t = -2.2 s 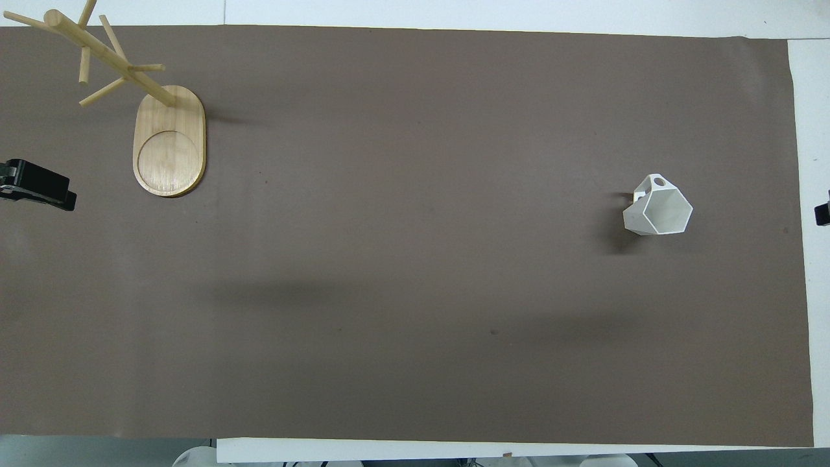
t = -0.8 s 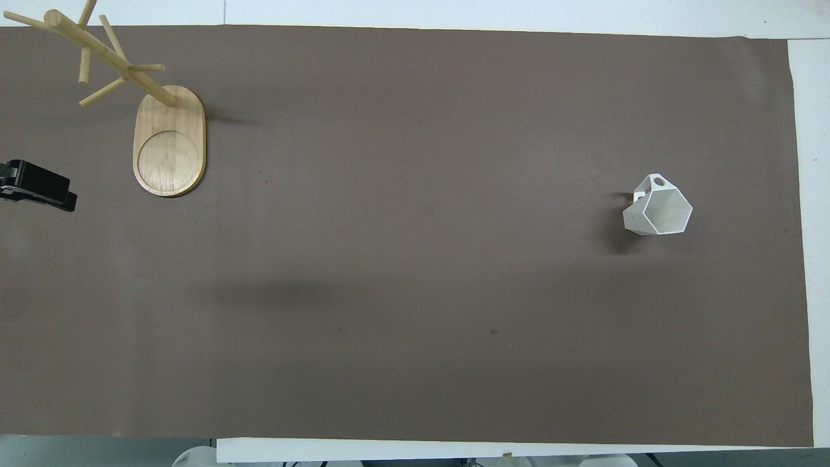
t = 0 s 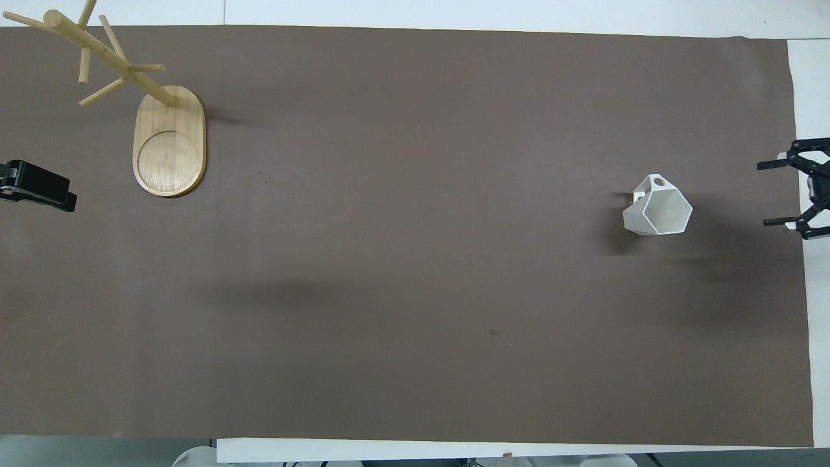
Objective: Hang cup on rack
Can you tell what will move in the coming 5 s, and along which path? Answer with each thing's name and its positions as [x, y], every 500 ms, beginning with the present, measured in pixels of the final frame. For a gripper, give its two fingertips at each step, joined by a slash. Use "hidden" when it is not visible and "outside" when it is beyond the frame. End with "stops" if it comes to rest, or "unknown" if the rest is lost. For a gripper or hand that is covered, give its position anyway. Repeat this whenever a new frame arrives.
white hexagonal cup: [658, 206] [658, 206] [658, 206] [658, 206] [657, 207] [654, 207] [629, 194] [538, 144] [412, 138] [346, 144] [304, 172]
robot's left gripper: [66, 203]/outside [66, 203]/outside [66, 203]/outside [66, 203]/outside [66, 203]/outside [66, 203]/outside [75, 214]/[1, 210] [93, 210]/[19, 205] [200, 165]/[134, 183] [281, 154]/[224, 181] [308, 143]/[259, 178]
robot's right gripper: [756, 168]/[763, 219] [692, 184]/[696, 231] [677, 194]/[682, 240] [656, 195]/[661, 241] [645, 194]/[649, 240] [637, 197]/[641, 236] [615, 187]/[620, 224] [521, 133]/[524, 175] [402, 130]/[401, 171] [342, 138]/[337, 180] [305, 161]/[302, 205]

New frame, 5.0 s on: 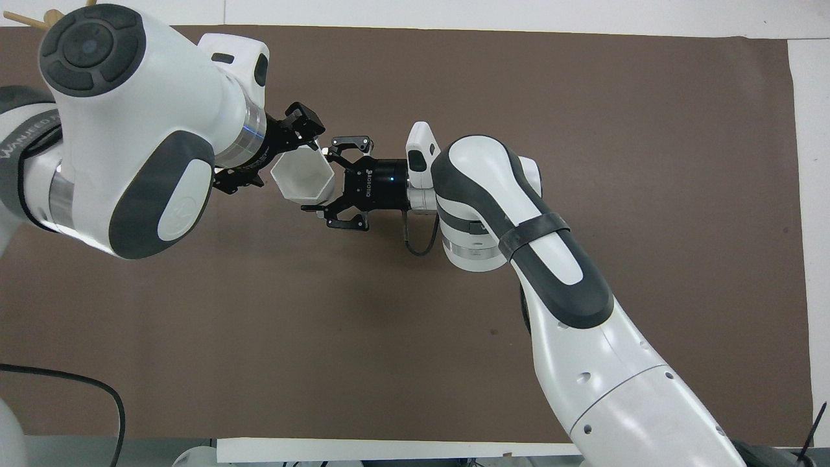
white hexagonal cup: [302, 174] [304, 173] [308, 170] [310, 167] [290, 149] [257, 105] [232, 78] [216, 85] [197, 95] [186, 94] [179, 89]
robot's left gripper: [309, 144]/[260, 178] [309, 161]/[259, 195] [298, 175]/[279, 188] [288, 183]/[286, 184] [283, 178]/[281, 179] [224, 128]/[222, 130] [216, 101]/[215, 103] [203, 115]/[202, 117] [186, 121]/[185, 123] [174, 124]/[173, 125] [164, 114]/[163, 116]
robot's right gripper: [305, 161]/[302, 205] [305, 159]/[302, 203] [306, 158]/[303, 202] [309, 156]/[305, 201] [317, 143]/[311, 198] [384, 121]/[383, 179] [513, 122]/[517, 181] [587, 136]/[586, 193] [655, 143]/[633, 199] [719, 160]/[669, 192] [805, 189]/[732, 195]

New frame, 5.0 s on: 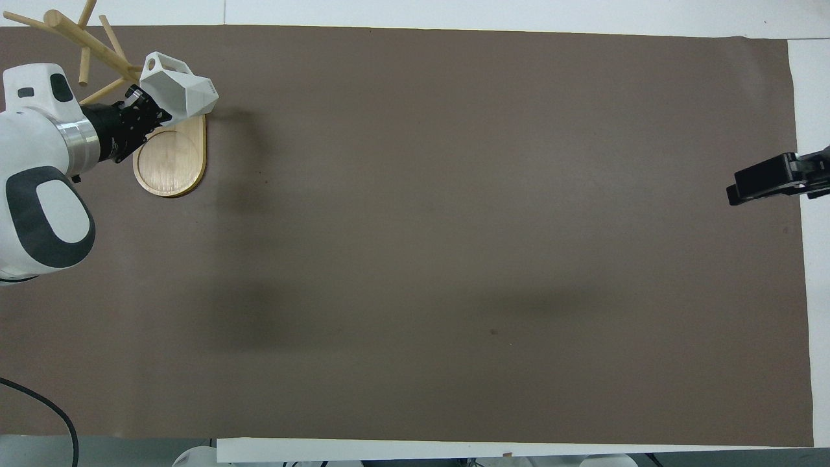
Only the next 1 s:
white hexagonal cup: [179, 88] [166, 90] [161, 96]
robot's left gripper: [163, 114]/[163, 116] [155, 110]/[150, 122] [138, 96]/[115, 141]
robot's right gripper: [812, 190]/[738, 195] outside/[769, 200] outside/[785, 195]

